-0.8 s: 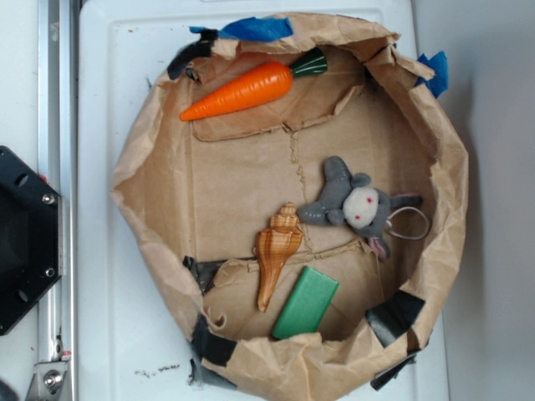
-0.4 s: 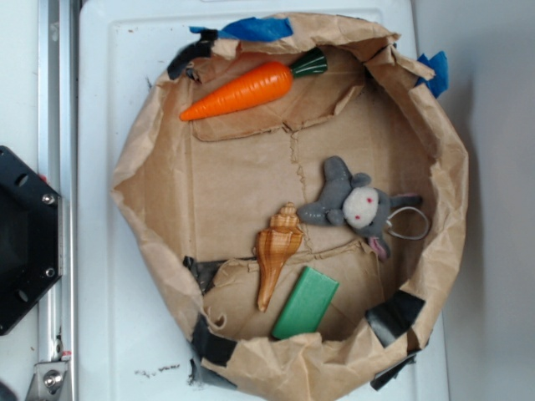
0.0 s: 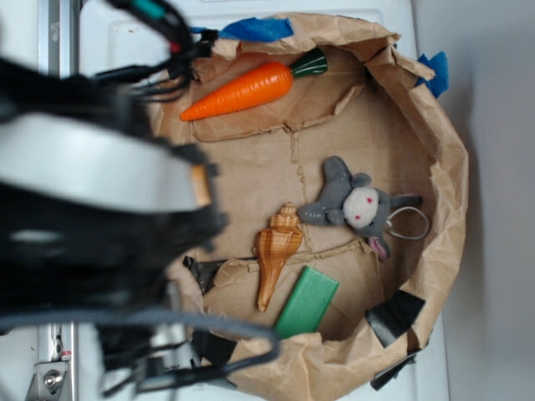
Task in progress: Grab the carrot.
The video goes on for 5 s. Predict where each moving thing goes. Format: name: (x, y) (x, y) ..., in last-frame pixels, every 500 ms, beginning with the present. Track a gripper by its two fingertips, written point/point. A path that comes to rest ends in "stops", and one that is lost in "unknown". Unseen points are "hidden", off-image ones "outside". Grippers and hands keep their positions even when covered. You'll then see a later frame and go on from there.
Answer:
robot's right gripper: (136, 167)/(153, 292) (153, 149)/(207, 253) (153, 148)/(208, 251) (164, 148)/(218, 242) (221, 146)/(273, 221) (265, 118)/(316, 188) (255, 87)/(299, 155) (232, 87)/(277, 151) (244, 131)/(290, 195) (249, 121)/(292, 186) (235, 80)/(272, 148)

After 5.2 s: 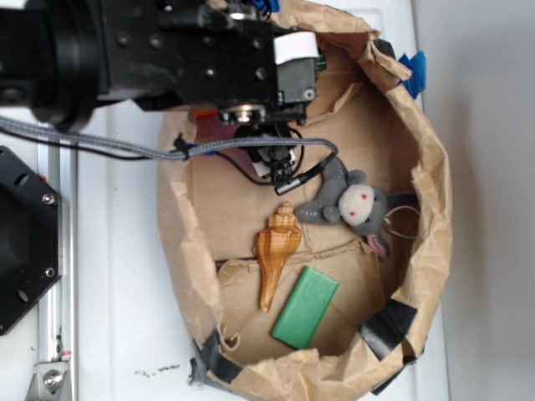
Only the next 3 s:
orange toy carrot: (255, 86) (255, 87) (258, 91) (260, 96) (262, 120) (264, 149) (266, 178)
robot's right gripper: (236, 75)/(271, 143) (248, 63)/(281, 131) (272, 58)/(295, 127) (279, 69)/(297, 119) (278, 72)/(295, 119) (267, 77)/(286, 124) (289, 141)/(313, 197)

